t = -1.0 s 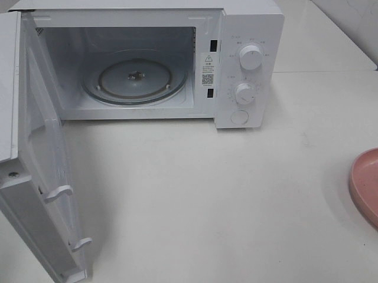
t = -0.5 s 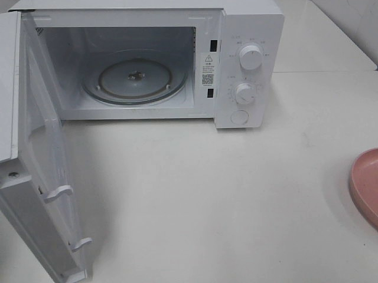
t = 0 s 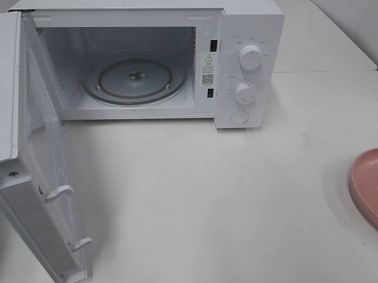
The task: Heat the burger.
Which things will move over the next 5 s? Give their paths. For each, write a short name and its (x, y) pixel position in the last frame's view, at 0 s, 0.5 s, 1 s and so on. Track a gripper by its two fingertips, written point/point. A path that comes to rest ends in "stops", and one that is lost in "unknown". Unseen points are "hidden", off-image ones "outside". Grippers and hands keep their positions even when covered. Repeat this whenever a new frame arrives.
white microwave door: (37, 141) (38, 141) (52, 135) (99, 111) (118, 90) (120, 79) (120, 73) stops
black robot gripper: outside outside outside (63, 125)/(60, 96) (118, 103)/(105, 79) (167, 87)/(147, 67) (194, 87)/(173, 68) (193, 106)/(176, 87) (193, 142)/(187, 126) (157, 226)/(159, 195) outside

